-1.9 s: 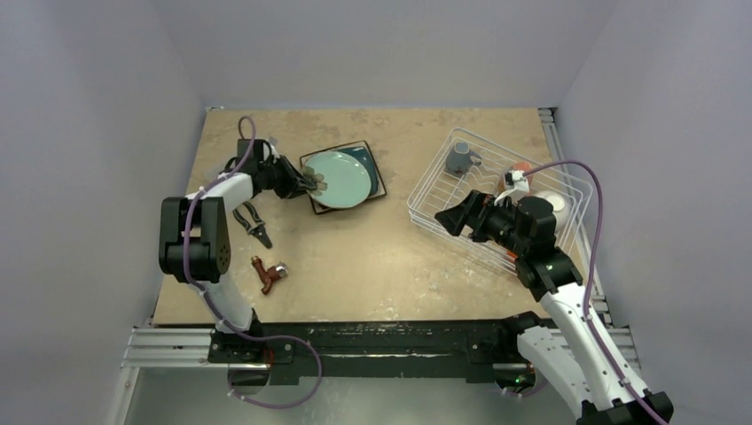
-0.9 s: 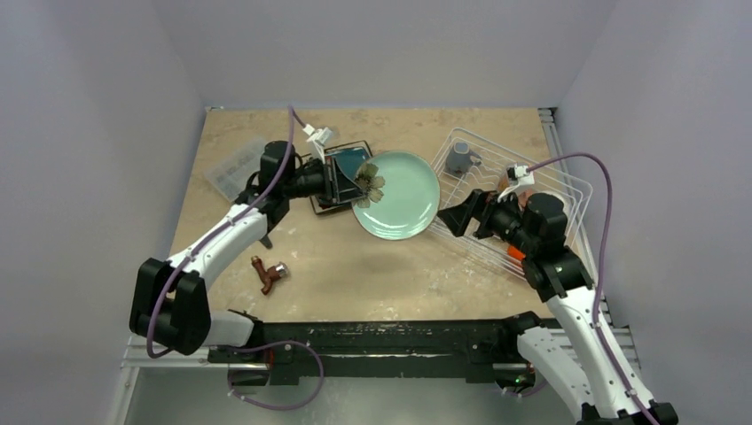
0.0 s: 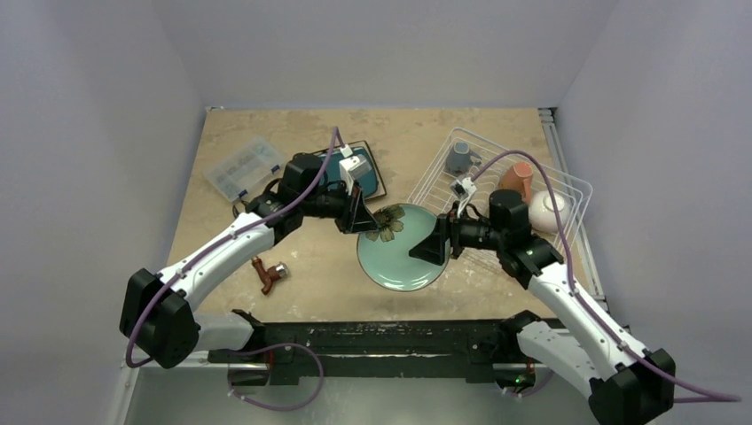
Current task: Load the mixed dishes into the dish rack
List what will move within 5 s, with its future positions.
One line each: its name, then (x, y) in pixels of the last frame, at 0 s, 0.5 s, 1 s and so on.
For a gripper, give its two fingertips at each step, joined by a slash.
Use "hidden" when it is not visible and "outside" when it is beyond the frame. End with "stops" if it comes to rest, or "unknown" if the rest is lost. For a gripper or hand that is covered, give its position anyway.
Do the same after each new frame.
light green round plate: (403, 247) (399, 248) (414, 233) (463, 188) (475, 180) (471, 183) (466, 187) (463, 192) (466, 191) stops
robot's left gripper: (380, 225)/(381, 226) (379, 223)/(380, 225) (346, 185)/(369, 201) (314, 172)/(344, 182) (316, 173)/(345, 182) (318, 173)/(346, 180) stops
robot's right gripper: (410, 251)/(422, 240) (411, 252)/(412, 250) (425, 238)/(429, 235) (477, 190)/(483, 187) (495, 185)/(501, 181) (487, 183)/(492, 178) (482, 183)/(487, 178) (478, 190)/(482, 186) (480, 193)/(487, 186) (483, 186)/(500, 173) (482, 170)/(523, 158)

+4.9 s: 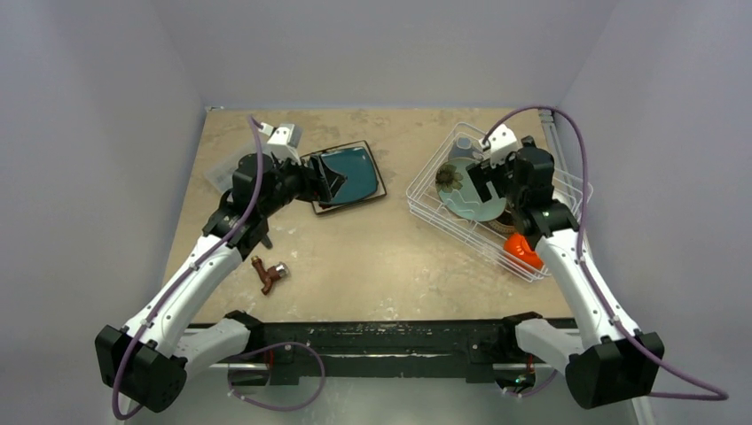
dark teal square plate: (343, 176) (343, 176) (343, 176) (343, 176) (343, 176) (343, 176) (343, 176) (345, 173) (345, 172) (344, 163) (353, 143)
robot's left gripper: (321, 173)/(345, 177) (319, 179)/(344, 178) (317, 201)/(335, 185) (319, 202)/(329, 185) (312, 205)/(322, 187) (319, 204)/(325, 192) (321, 199)/(326, 189) (327, 195)/(328, 190) (328, 191)/(328, 190) (325, 185)/(325, 183) (329, 168)/(329, 167)
robot's right gripper: (483, 178)/(521, 159) (455, 168)/(487, 161) (446, 179)/(468, 179) (448, 181)/(470, 184) (449, 182)/(472, 186) (448, 181)/(470, 186) (449, 181)/(471, 186) (449, 180)/(471, 186) (451, 179)/(473, 185) (446, 180)/(469, 189) (382, 195)/(410, 202)

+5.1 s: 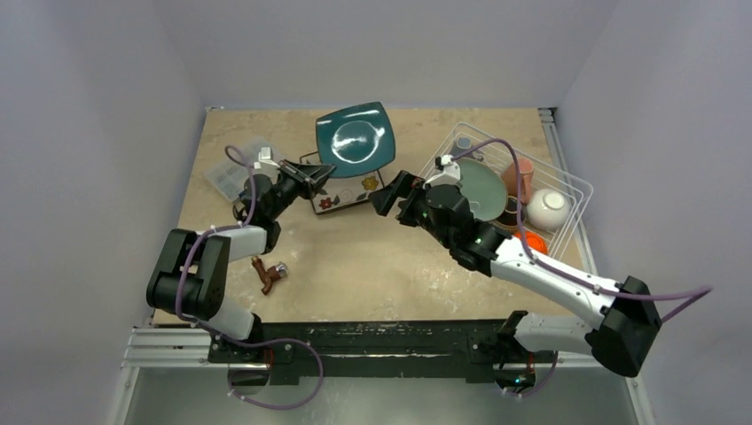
dark teal square plate: (355, 140) (370, 143) (376, 144) (395, 143) (458, 147) (470, 171) (472, 179) (470, 186) (466, 193) stops
robot's left gripper: (334, 166)/(334, 165) (345, 168)/(345, 167) (354, 172)/(354, 171) (359, 172)/(359, 163) (356, 164)/(362, 157) (360, 172)/(367, 163) (362, 172)/(368, 163) (363, 171)/(368, 161) (363, 170)/(367, 160) (363, 170)/(366, 159) (353, 176)/(364, 166)
robot's right gripper: (372, 193)/(400, 201) (381, 157)/(404, 174) (398, 150)/(402, 154) (411, 152)/(413, 153) (480, 150)/(483, 151) (493, 166)/(496, 165) (484, 166)/(488, 164) (483, 177)/(486, 176) (479, 184)/(482, 182) (478, 182)/(489, 175) (481, 174)/(518, 163)

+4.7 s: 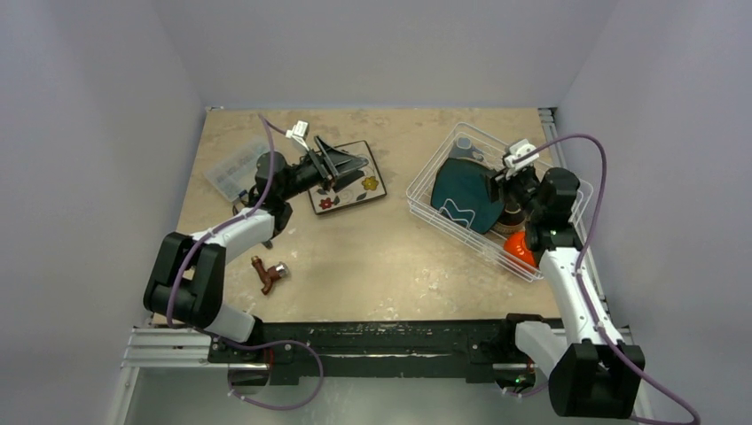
robot's left gripper: (363, 172)/(367, 161) (329, 169)/(350, 158) (308, 212)/(326, 194) (313, 214)/(323, 198) (321, 204)/(324, 200) (324, 195)/(324, 193) (320, 199)/(320, 197) (320, 199)/(321, 198) (319, 199)/(320, 197) (320, 197)/(321, 195) (314, 200)/(323, 180)
robot's right gripper: (482, 174)/(502, 163) (477, 177)/(510, 177) (478, 180)/(507, 183) (478, 181)/(506, 186) (480, 178)/(509, 183) (476, 176)/(501, 183) (386, 201)/(416, 193) (341, 218)/(356, 186) (339, 213)/(344, 186) (338, 194)/(338, 192) (342, 195)/(342, 192)

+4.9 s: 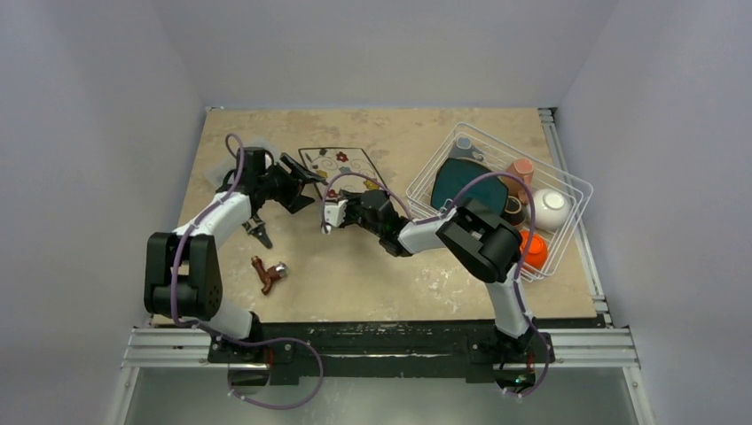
floral square plate: (343, 174) (345, 179) (340, 187) (341, 189) (353, 178) (366, 165) (378, 153) (382, 157) (383, 155) (427, 162) (457, 163)
robot's left gripper: (314, 199)/(323, 180) (310, 201)/(320, 180) (320, 191)/(325, 181) (324, 192)/(326, 187) (316, 176)/(318, 172) (317, 146)/(319, 143) (355, 154)/(355, 153) (360, 158)/(360, 157) (361, 157)/(361, 156) (363, 167)/(366, 160) (345, 171)/(359, 164)
robot's right gripper: (341, 194)/(341, 192) (344, 199)/(345, 196) (338, 208)/(339, 206) (337, 215)/(339, 206) (328, 212)/(350, 179) (355, 201)/(388, 186) (389, 200)/(406, 208) (404, 176)/(407, 183) (411, 178)/(412, 179) (447, 181)/(448, 183) (481, 176)/(484, 178)

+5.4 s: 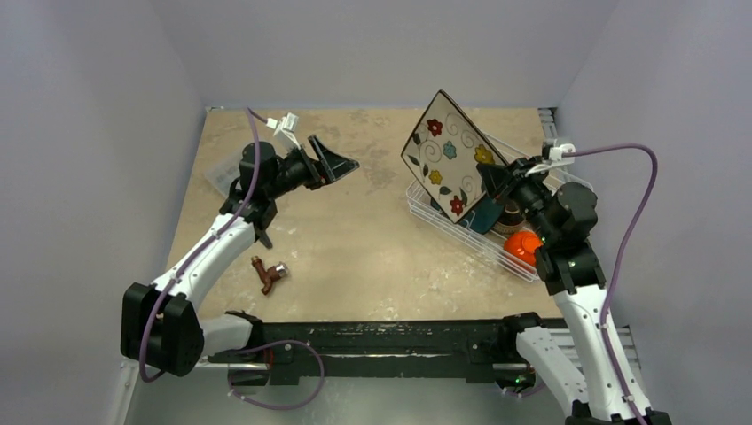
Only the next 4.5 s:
floral square plate: (455, 156) (461, 173) (462, 185) (458, 188) (459, 187) (456, 189) (455, 190) (457, 191) (461, 191) (463, 191)
robot's left gripper: (341, 169)/(357, 163) (330, 162)/(349, 160) (332, 164)/(350, 161) (333, 164)/(351, 162) (335, 165)/(353, 162) (337, 166)/(355, 163) (338, 167)/(355, 163) (340, 169)/(357, 165) (340, 168)/(357, 165) (324, 152)/(345, 158)
robot's right gripper: (482, 162)/(486, 162) (488, 176)/(493, 174) (483, 180)/(488, 177) (481, 177)/(485, 174) (482, 161)/(486, 158) (478, 178)/(482, 176) (476, 184)/(480, 182) (487, 181)/(497, 176) (501, 178)/(533, 174) (527, 162)/(572, 170)

